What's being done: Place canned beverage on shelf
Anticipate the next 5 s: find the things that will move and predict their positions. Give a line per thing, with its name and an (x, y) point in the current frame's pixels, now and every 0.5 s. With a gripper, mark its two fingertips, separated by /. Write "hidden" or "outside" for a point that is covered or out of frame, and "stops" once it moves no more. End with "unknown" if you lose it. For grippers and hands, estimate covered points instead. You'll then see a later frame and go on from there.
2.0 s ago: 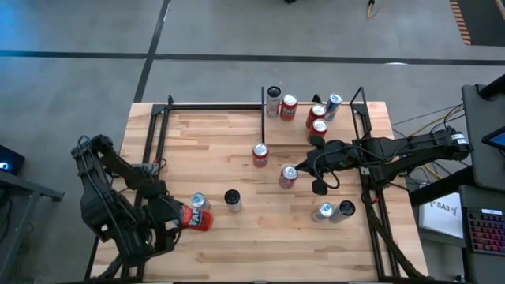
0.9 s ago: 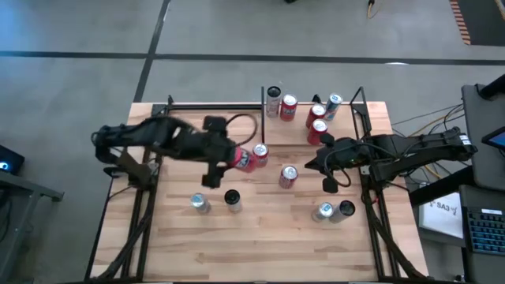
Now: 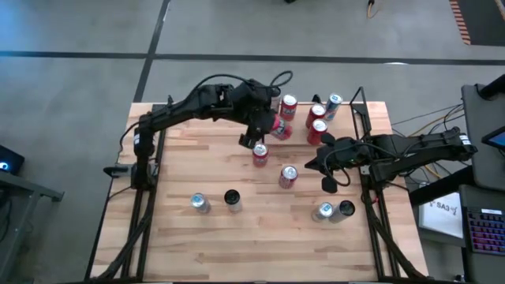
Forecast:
orange Fanta can: (279, 127) (288, 128) (288, 131) (287, 132) (286, 133) (286, 132) (285, 129) stops
robot's left gripper: (274, 115)/(268, 131) (284, 114)/(279, 130) (285, 120)/(280, 134) (285, 123)/(279, 136) (284, 122)/(279, 135) (284, 123)/(279, 136) (282, 118)/(277, 131) stops

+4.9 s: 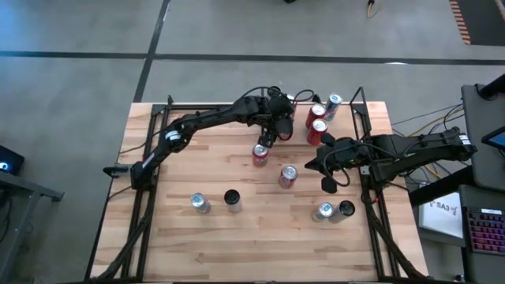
robot's left gripper: (281, 119)/(276, 132) (281, 118)/(276, 133) (281, 118)/(276, 133) (282, 119)/(277, 134) (284, 116)/(278, 131) (279, 104)/(275, 122) (256, 116)/(253, 129) (243, 116)/(242, 128) (243, 115)/(245, 127) (242, 109)/(245, 120) (237, 100)/(240, 111)
robot's right gripper: (305, 167)/(305, 167) (305, 167)/(305, 167) (305, 167)/(305, 167) (305, 167)/(305, 167) (305, 167)/(305, 167) (304, 157)/(304, 157) (301, 143)/(301, 143) (296, 138)/(296, 138) (288, 129)/(288, 129) (281, 116)/(281, 116) (279, 118)/(279, 118)

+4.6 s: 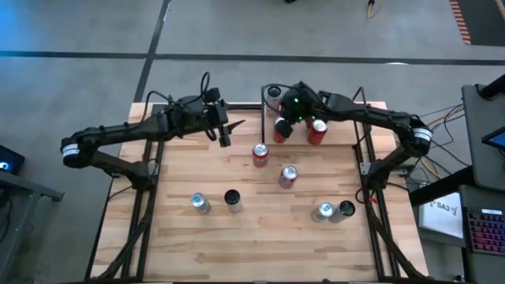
robot's right gripper: (280, 114)/(280, 114) (278, 118)/(278, 118) (280, 116)/(280, 116) (283, 119)/(283, 119) (288, 117)/(288, 117) (290, 114)/(290, 114) (287, 114)/(287, 114) (288, 114)/(288, 113) (290, 115)/(290, 115) stops

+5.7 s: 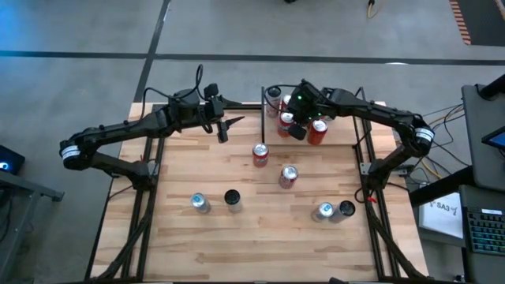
robot's right gripper: (293, 118)/(293, 118) (292, 118)/(292, 118) (278, 116)/(278, 116) (276, 118)/(276, 118) (276, 118)/(276, 118) (278, 120)/(278, 120) (280, 119)/(280, 119) (284, 117)/(284, 117) (289, 130)/(289, 130) (293, 126)/(293, 126) (294, 124)/(294, 124)

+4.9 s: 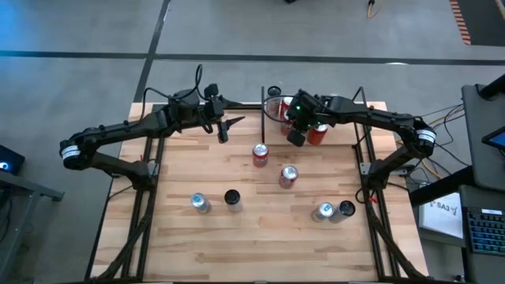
robot's right gripper: (294, 124)/(294, 124) (293, 123)/(293, 123) (294, 123)/(294, 123) (294, 122)/(294, 122) (294, 122)/(294, 122) (284, 112)/(284, 112) (280, 117)/(280, 117) (281, 118)/(281, 118) (283, 117)/(283, 117) (283, 117)/(283, 117) (287, 112)/(287, 112)

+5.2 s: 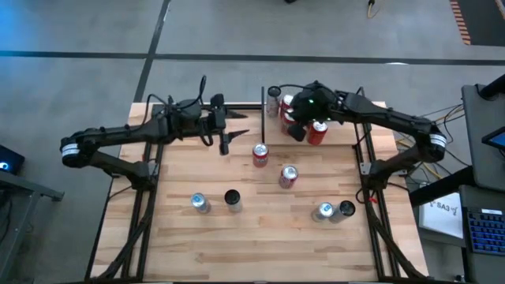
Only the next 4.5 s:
robot's left gripper: (247, 117)/(249, 129) (252, 135)/(252, 148) (253, 148)/(252, 161) stops
robot's right gripper: (290, 115)/(290, 115) (291, 139)/(291, 139) (293, 167)/(293, 167) (308, 176)/(308, 176) (307, 173)/(308, 171) (306, 180)/(309, 166) (294, 183)/(294, 165) (290, 178)/(291, 161) (291, 179)/(292, 163) (286, 182)/(287, 166)

